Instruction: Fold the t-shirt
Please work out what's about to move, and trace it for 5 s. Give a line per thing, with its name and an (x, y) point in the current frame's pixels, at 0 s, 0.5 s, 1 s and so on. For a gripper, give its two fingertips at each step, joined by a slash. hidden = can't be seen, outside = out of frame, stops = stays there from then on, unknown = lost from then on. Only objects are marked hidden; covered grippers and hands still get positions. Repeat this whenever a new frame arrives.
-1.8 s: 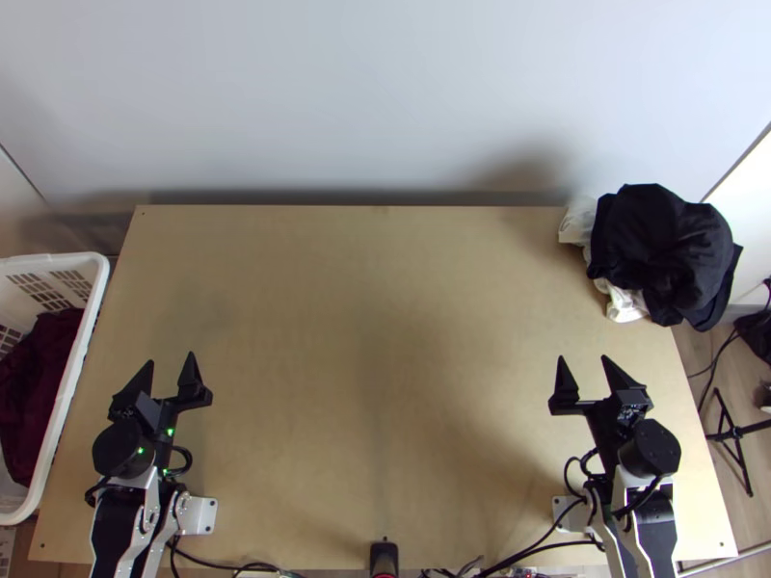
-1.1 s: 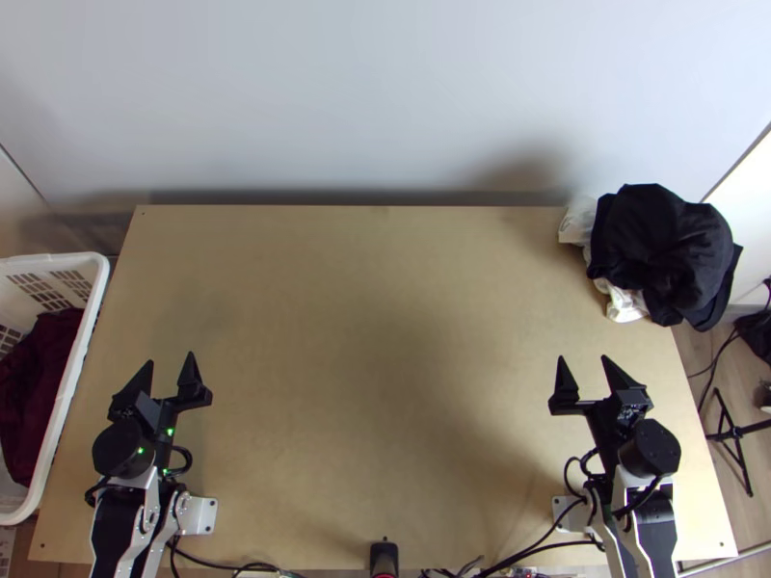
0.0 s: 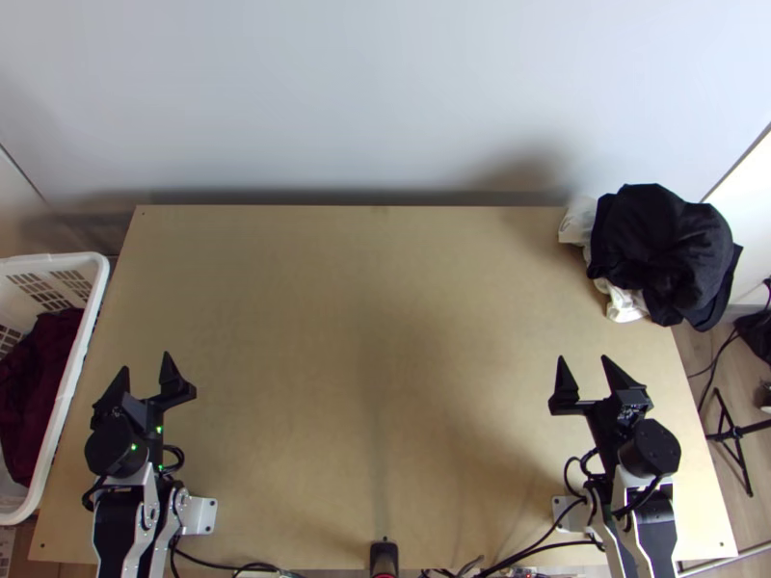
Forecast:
robot's left gripper: (136, 370)/(178, 356) (124, 375)/(165, 357) (123, 378)/(162, 358) (127, 382)/(163, 360) (134, 380)/(171, 359) (133, 380)/(172, 360) (145, 361)/(188, 350) (133, 312)/(181, 306) (113, 227)/(166, 222) (110, 150)/(164, 143) (112, 148)/(163, 138)
robot's right gripper: (557, 356)/(603, 355) (557, 356)/(603, 355) (557, 356)/(603, 355) (557, 356)/(602, 355) (559, 355)/(604, 354) (557, 353)/(604, 350) (564, 336)/(614, 333) (577, 261)/(632, 257) (579, 154)/(642, 153) (565, 86)/(626, 87) (551, 96)/(610, 95)

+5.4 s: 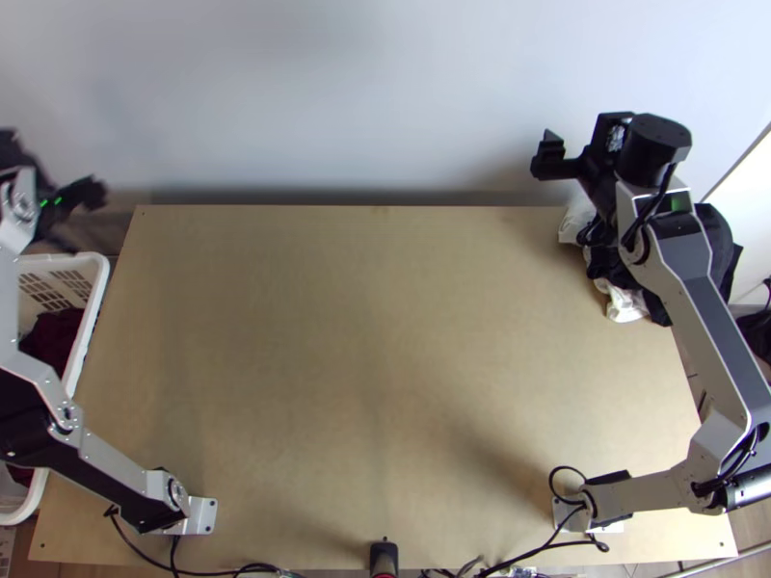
maroon t-shirt: (31, 388) (31, 388) (31, 388) (31, 388) (31, 388) (30, 384) (28, 373) (31, 359) (43, 339) (55, 319) (88, 311)
robot's left gripper: (49, 217)/(94, 200) (7, 304)/(47, 283) (10, 352)/(47, 331) (23, 387)/(58, 367) (45, 391)/(66, 379) (57, 380)/(57, 380) (14, 338)/(14, 338) outside outside (9, 220)/(9, 220) (136, 213)/(136, 213)
robot's right gripper: (540, 128)/(595, 125) (523, 154)/(576, 148) (517, 167)/(569, 158) (512, 168)/(564, 159) (509, 168)/(562, 157) (511, 170)/(564, 159) (513, 167)/(567, 156) (520, 175)/(574, 164) (531, 180)/(587, 172) (546, 187)/(603, 180) (560, 212)/(616, 209)

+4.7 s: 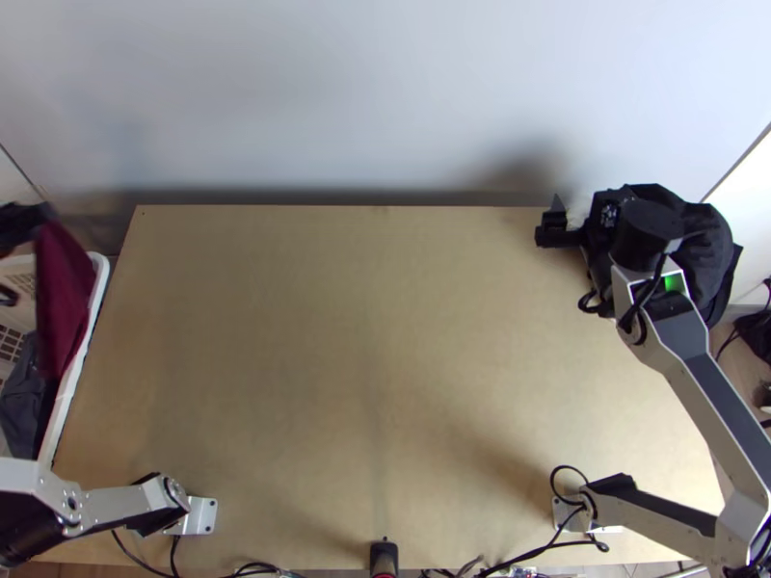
maroon t-shirt: (60, 311) (106, 311) (181, 301) (270, 303) (325, 307) (379, 309) (368, 309) (361, 310) (374, 315) stops
robot's left gripper: (50, 211)/(50, 211) (189, 213)/(189, 213) (308, 207)/(308, 207) (421, 227)/(421, 227) (485, 244)/(485, 244) (542, 252)/(542, 252) (515, 238)/(553, 254) (464, 204)/(507, 225) (439, 271)/(463, 310) (371, 252)/(399, 287) (260, 248)/(299, 265)
robot's right gripper: (552, 193)/(609, 188) (565, 230)/(621, 228) (576, 266)/(629, 269) (577, 293)/(629, 298) (576, 307)/(624, 312) (582, 321)/(628, 329) (587, 329)/(633, 339) (577, 327)/(622, 336) (577, 320)/(623, 328) (563, 309)/(610, 313) (494, 279)/(538, 272)

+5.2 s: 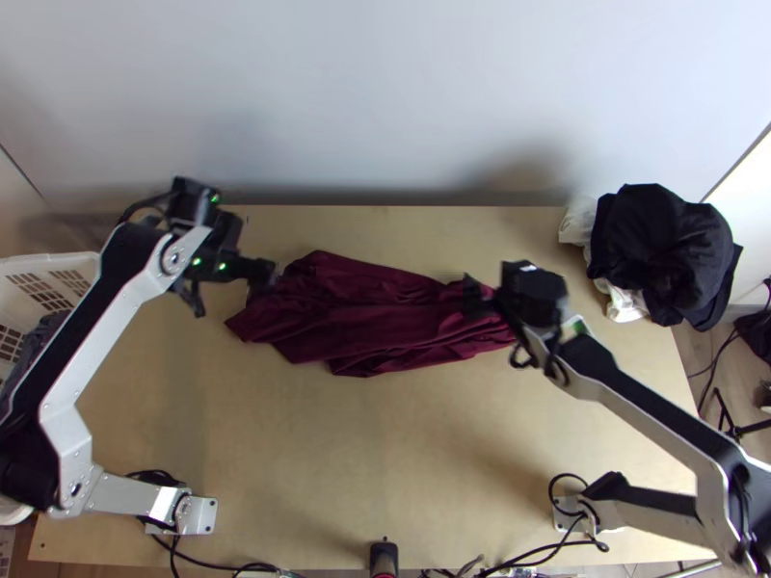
maroon t-shirt: (377, 317) (377, 317) (377, 317) (377, 317) (377, 317) (377, 317) (377, 317) (377, 314) (378, 310) (379, 303) (373, 290)
robot's left gripper: (232, 265)/(272, 277) (200, 297)/(241, 302) (193, 314)/(234, 317) (187, 329)/(229, 331) (186, 332)/(227, 334) (188, 339)/(228, 340) (186, 343)/(227, 344) (185, 342)/(226, 343) (190, 341)/(231, 343) (186, 343)/(227, 346) (200, 333)/(241, 338)
robot's right gripper: (460, 270)/(502, 260) (403, 263)/(442, 251) (358, 268)/(395, 254) (317, 255)/(353, 241) (298, 261)/(332, 246) (305, 267)/(326, 256) (312, 259)/(313, 259) (330, 237)/(330, 237) (344, 207)/(344, 206) (356, 177)/(356, 176) (321, 130)/(321, 130)

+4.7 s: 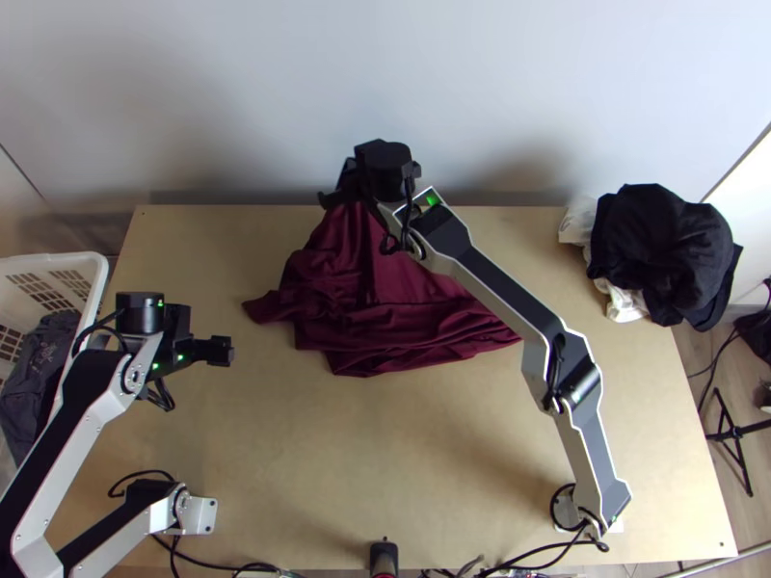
maroon t-shirt: (379, 300) (369, 283) (367, 274) (365, 265) (360, 259) (354, 253) (301, 197) (291, 156) (310, 150) (330, 168) (353, 207)
robot's left gripper: (191, 341)/(232, 345) (209, 329)/(249, 335) (239, 296)/(278, 302) (280, 288)/(315, 297) (319, 297)/(319, 297) (218, 209)/(218, 209) (111, 132)/(111, 132) (37, 104)/(37, 104) outside outside outside
robot's right gripper: (345, 156)/(345, 156) (308, 113)/(309, 113) (293, 98)/(295, 98) (307, 86)/(308, 86) (331, 79)/(332, 78) (370, 59)/(371, 58) outside outside outside outside (769, 3)/(769, 4)

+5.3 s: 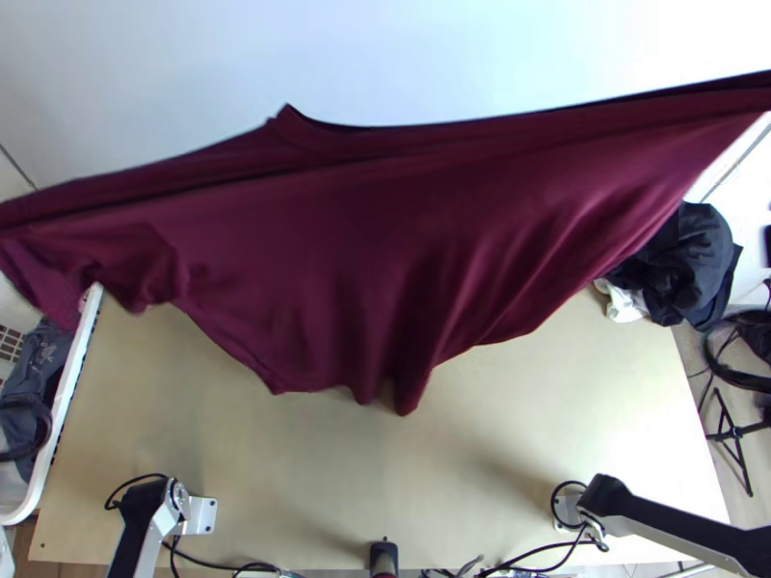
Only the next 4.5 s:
maroon t-shirt: (376, 235) (383, 247) (350, 287) (330, 312) (326, 322) (320, 336) stops
robot's left gripper: outside outside (43, 203)/(43, 203) (163, 204)/(163, 204) (183, 194)/(183, 194) (161, 213)/(190, 194) (171, 231)/(204, 215) (242, 261)/(280, 260) (307, 320)/(343, 339) (362, 363)/(390, 395)
robot's right gripper: outside outside (573, 115)/(574, 115) (489, 171)/(490, 171) (460, 166)/(462, 166) (440, 171)/(484, 172) (439, 208)/(482, 205) (443, 217)/(482, 215) (428, 222)/(466, 219) (426, 224)/(464, 221)

